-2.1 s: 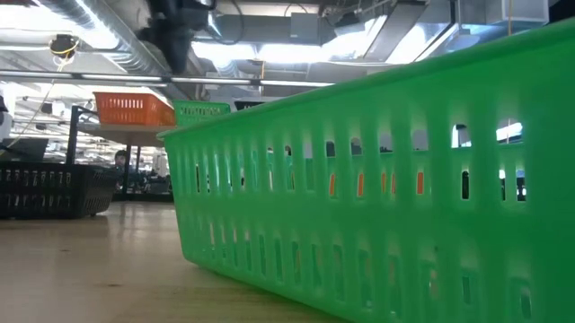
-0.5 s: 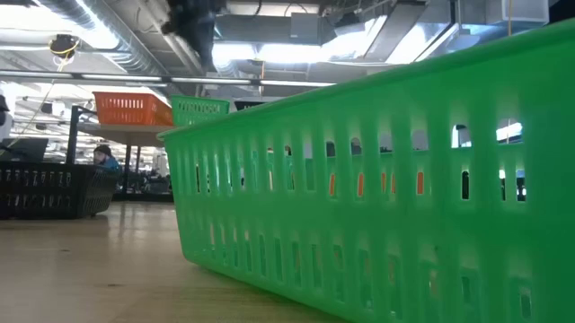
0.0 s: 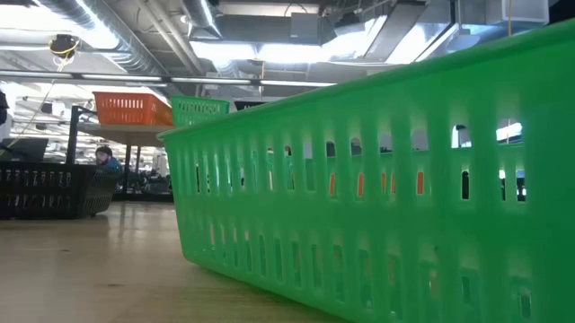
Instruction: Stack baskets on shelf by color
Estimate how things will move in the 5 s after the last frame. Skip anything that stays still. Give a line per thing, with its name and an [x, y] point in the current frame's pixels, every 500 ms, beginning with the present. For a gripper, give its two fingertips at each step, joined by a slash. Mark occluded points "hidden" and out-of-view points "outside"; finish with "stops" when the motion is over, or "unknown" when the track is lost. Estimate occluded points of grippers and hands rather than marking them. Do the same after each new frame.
black slotted plastic basket: [494, 190] [494, 190] [494, 190] [494, 190] [494, 190] [494, 190] [474, 124] [396, 44] [335, 32] [287, 42] [275, 73]
robot's left gripper: [220, 4]/outside outside outside outside outside outside outside outside outside outside outside
robot's right gripper: outside [521, 5]/[521, 5] [507, 83]/[500, 89] [485, 118]/[493, 123] [504, 187]/[512, 188] [516, 228]/[519, 228] [484, 141]/[484, 141] [396, 60]/[396, 60] [342, 50]/[342, 50] [295, 65]/[295, 65] [285, 95]/[285, 95]

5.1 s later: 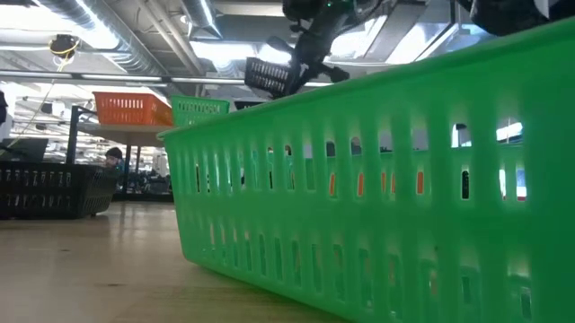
black slotted plastic basket: [272, 79] [271, 83] [270, 84] [268, 85] [265, 95] [262, 105] [261, 111] stops
robot's left gripper: outside [212, 5]/[217, 2] outside outside outside outside outside [176, 8]/[181, 5] [137, 16]/[141, 11] [91, 64]/[95, 62] [106, 65]/[110, 62]
robot's right gripper: [286, 100]/[286, 100] [286, 106]/[286, 106] [284, 105]/[281, 103] [285, 105]/[282, 104] [281, 103]/[275, 99] [283, 105]/[276, 100] [285, 101]/[278, 96] [307, 56]/[303, 54] [339, 44]/[336, 51] [356, 47]/[352, 57] [378, 116]/[380, 123]

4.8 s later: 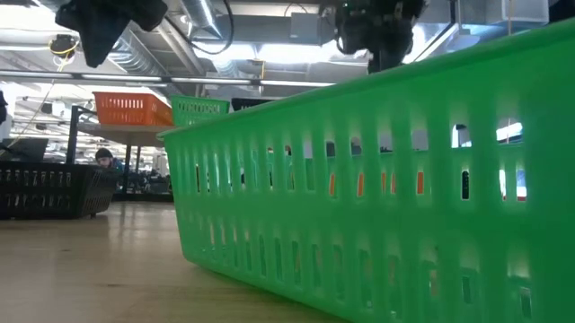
orange slotted plastic basket: [381, 191] [381, 191] [381, 191] [381, 191] [381, 191] [381, 191] [352, 159] [323, 127] [302, 83] [295, 69] [290, 61]
robot's left gripper: [97, 65]/[101, 63] [111, 65]/[115, 62] [115, 65]/[119, 61] [115, 65]/[119, 61] [115, 65]/[119, 61] [116, 64]/[119, 61] [116, 65]/[120, 61] [175, 62]/[178, 58] [241, 18]/[243, 13] [257, 13]/[259, 12] [255, 13]/[258, 12]
robot's right gripper: [382, 87]/[380, 96] [374, 138]/[380, 144] [367, 172]/[373, 178] [367, 181]/[372, 186] [361, 171]/[365, 178] [361, 196]/[364, 202] [354, 200]/[354, 200] [320, 130]/[320, 130] [303, 73]/[303, 73] [294, 56]/[294, 56] [292, 55]/[292, 55]

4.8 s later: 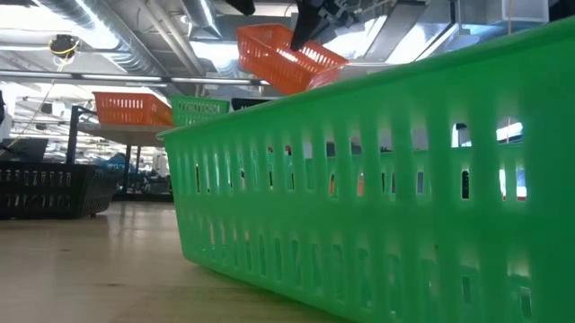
orange slotted plastic basket: [290, 61] [290, 61] [290, 61] [289, 62] [286, 63] [280, 66] [278, 67] [267, 68] [201, 37] [155, 26] [141, 45]
robot's left gripper: [253, 11]/[256, 10] [257, 17]/[259, 16] [261, 35]/[264, 35] [261, 41]/[263, 42] [260, 43]/[261, 43] [262, 43]/[262, 43] [257, 44]/[257, 44] [253, 39]/[253, 39] outside [172, 1]/[172, 1] [160, 21]/[160, 21]
robot's right gripper: [292, 55]/[292, 55] [292, 55]/[292, 55] [292, 55]/[292, 55] [293, 55]/[293, 55] [291, 56]/[291, 56] [287, 56]/[291, 58] [287, 46]/[291, 50] [296, 20]/[300, 25] outside outside outside

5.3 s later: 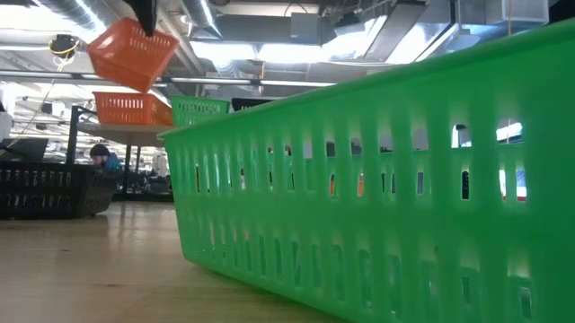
orange slotted plastic basket: [132, 55] [123, 64] [129, 66] [130, 93] [130, 97] [130, 101] stops
robot's left gripper: [153, 35]/[153, 35] [148, 49]/[148, 49] [153, 49]/[153, 49] [155, 49]/[153, 49] [164, 47]/[163, 48] [161, 62]/[162, 61] [163, 79]/[164, 78] [162, 81]/[162, 81] [162, 81]/[162, 81] [157, 91]/[157, 91] [174, 46]/[174, 46]

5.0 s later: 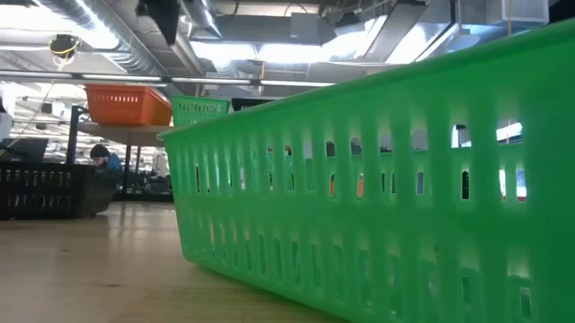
green slotted plastic basket: [395, 190] [395, 190] [395, 190] [395, 190] [395, 190] [395, 190] [383, 189] [317, 160] [242, 47] [222, 20] [209, 45]
robot's left gripper: [174, 46]/[174, 46] [180, 15]/[180, 15] [186, 23]/[186, 23] [182, 13]/[182, 13] [176, 6]/[176, 6] [176, 4]/[176, 4] [175, 4]/[175, 4] [172, 5]/[172, 5] outside outside outside
robot's right gripper: outside outside outside outside/[521, 10] [413, 110]/[420, 126] [369, 158]/[379, 173] [349, 182]/[359, 193] [319, 166]/[320, 167] [258, 53]/[258, 54] [242, 15]/[243, 15] [239, 49]/[239, 49]

